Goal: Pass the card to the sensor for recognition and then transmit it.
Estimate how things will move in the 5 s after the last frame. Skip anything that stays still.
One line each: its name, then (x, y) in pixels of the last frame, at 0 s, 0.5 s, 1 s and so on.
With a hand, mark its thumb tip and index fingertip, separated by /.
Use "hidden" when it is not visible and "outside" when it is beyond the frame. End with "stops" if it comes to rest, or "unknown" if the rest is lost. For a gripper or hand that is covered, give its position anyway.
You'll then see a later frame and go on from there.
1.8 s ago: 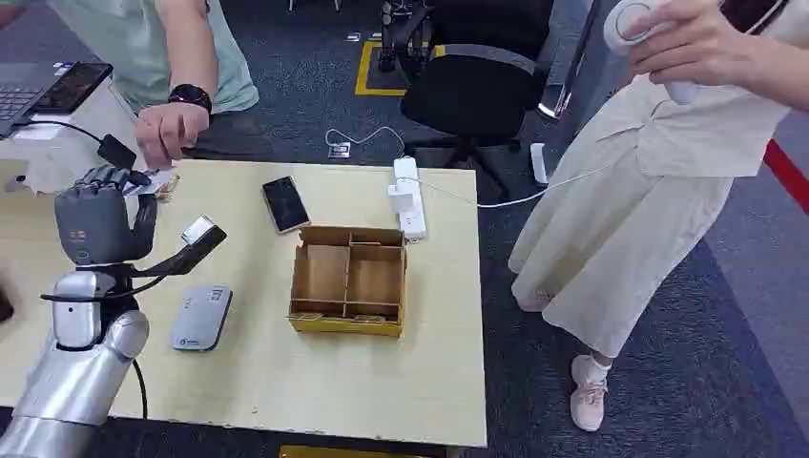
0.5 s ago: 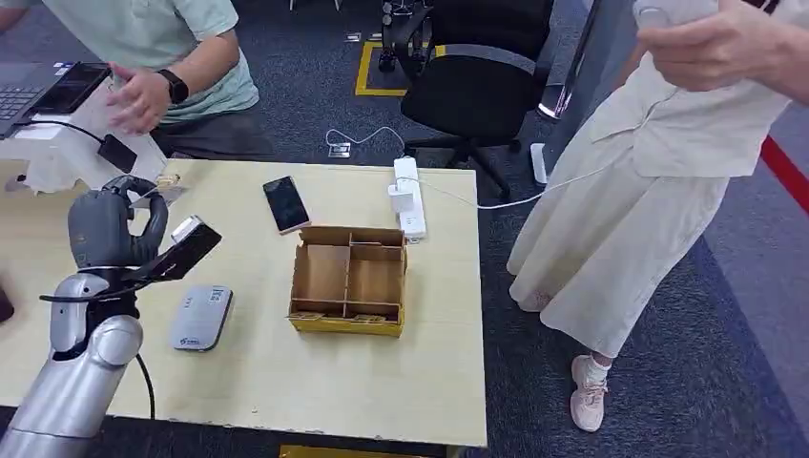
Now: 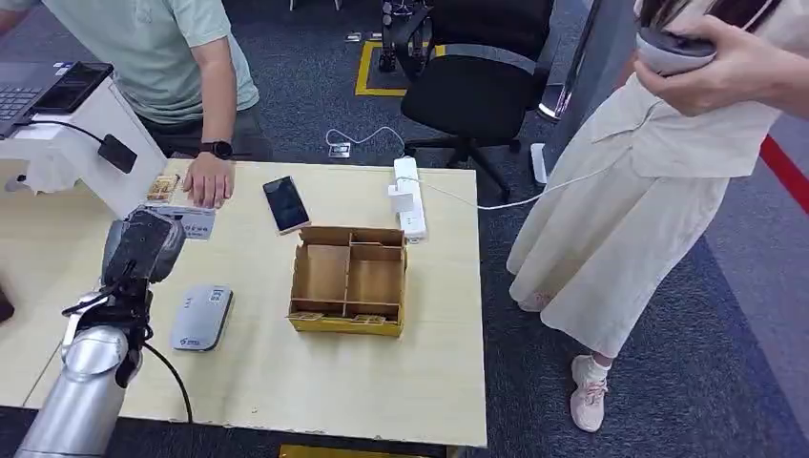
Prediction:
white ID card: (183, 223) (182, 234) (175, 240) (168, 290) (165, 339) (171, 324) (164, 299) (137, 251) (158, 211) (165, 171) (157, 158)
white VR controller: (679, 54) (657, 90) (646, 163) (645, 205) (632, 188) (670, 130) (677, 85) (598, 68) (530, 24) (505, 9) (511, 29)
five-fingered robot hand: (177, 228)/(162, 220) (174, 235)/(156, 232) (168, 241)/(150, 237) (162, 287)/(146, 284) (158, 338)/(143, 331) (165, 323)/(150, 317) (157, 299)/(141, 294) (127, 251)/(113, 245) (153, 211)/(141, 202) (163, 174)/(150, 164) (151, 163)/(136, 152)
human hand on the left: (185, 189)/(197, 205) (182, 185)/(196, 204) (180, 178)/(191, 197) (126, 78)/(122, 95) (103, 36)/(79, 68) (108, 44)/(88, 76) (114, 50)/(96, 83) (117, 51)/(100, 84) (117, 55)/(104, 86) (167, 128)/(182, 139) (169, 142)/(180, 152)
human hand on the right: (671, 29)/(635, 62) (645, 66)/(619, 102) (632, 143)/(618, 177) (630, 190)/(626, 223) (617, 174)/(613, 206) (656, 108)/(637, 146) (664, 58)/(636, 100) (589, 43)/(565, 82) (536, 3)/(499, 40) (509, 0)/(478, 26) (512, 1)/(479, 48)

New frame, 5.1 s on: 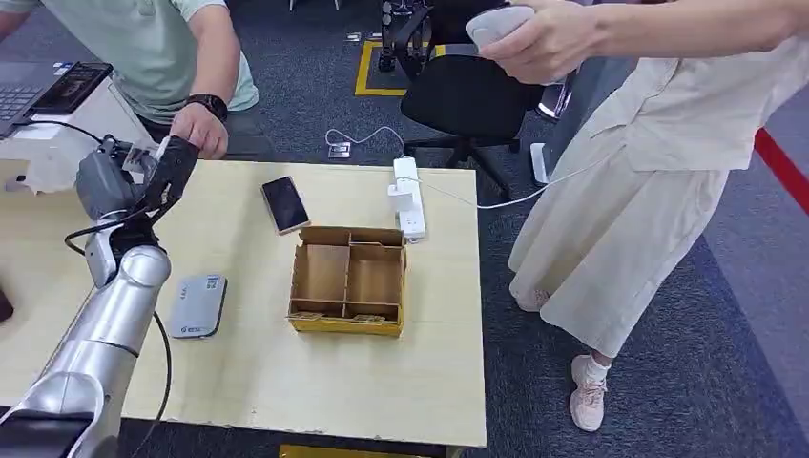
white ID card: (155, 157) (177, 168) (192, 190) (195, 197) stops
white VR controller: (512, 33) (538, 25) (586, 32) (663, 68) (703, 79) (702, 83) (676, 98) (659, 94) (643, 89) (626, 85) (608, 80)
five-fingered robot hand: (149, 162)/(134, 151) (152, 171)/(106, 137) (146, 181)/(82, 129) (109, 225)/(45, 164) (110, 262)/(37, 187) (138, 281)/(72, 210) (165, 309)/(122, 234) (202, 323)/(173, 249) (239, 337)/(224, 264) (273, 349)/(273, 278) (299, 350)/(304, 280)
human hand on the left: (168, 143)/(178, 153) (182, 162)/(188, 172) (197, 178)/(204, 188) (199, 183)/(206, 194) (201, 186)/(207, 201) stops
human hand on the right: (513, 1)/(479, 52) (543, 0)/(501, 45) (593, 3)/(544, 51) (676, 38)/(621, 84) (718, 51)/(664, 83) (712, 57)/(665, 85) (676, 73)/(638, 99) (659, 70)/(625, 93) (643, 67)/(612, 87) (626, 64)/(599, 82) (608, 58)/(581, 76)

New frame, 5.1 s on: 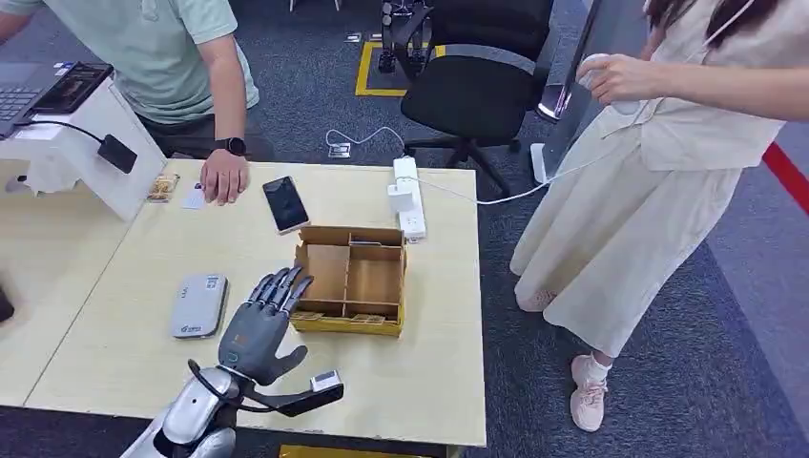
yellow card: (307, 316) (307, 316) (307, 314) (305, 310) (297, 297) (288, 284) (269, 255) (239, 206) (226, 168) (213, 143) (208, 141)
white VR controller: (604, 78) (598, 81) (600, 83) (606, 81) (619, 59) (632, 36) (627, 19) (589, 13) (552, 8) (528, 12) (531, 17)
five-fingered robot hand: (303, 349)/(310, 280) (308, 337)/(315, 268) (305, 325)/(311, 285) (298, 313)/(303, 301) (286, 300)/(290, 289) (274, 288)/(277, 277) (254, 260)/(256, 250) (224, 210)/(226, 200) (211, 172)/(210, 161) (198, 148)/(196, 135) (197, 148)/(192, 130)
human hand on the left: (202, 187)/(209, 201) (202, 187)/(209, 201) (202, 187)/(209, 201) (202, 187)/(209, 201) (203, 187)/(209, 201) (203, 186)/(210, 201) (199, 176)/(207, 192) (187, 151)/(199, 168) (209, 145)/(220, 155) (205, 133)/(218, 141) (202, 134)/(213, 139)
human hand on the right: (604, 57)/(578, 75) (597, 58)/(571, 79) (599, 61)/(574, 82) (605, 60)/(580, 79) (616, 35)/(591, 54) (626, 10)/(601, 29) (620, 0)/(596, 9) (582, 0)/(561, 6) (545, 0)/(525, 4) (520, 0)/(498, 5) (524, 0)/(503, 10)

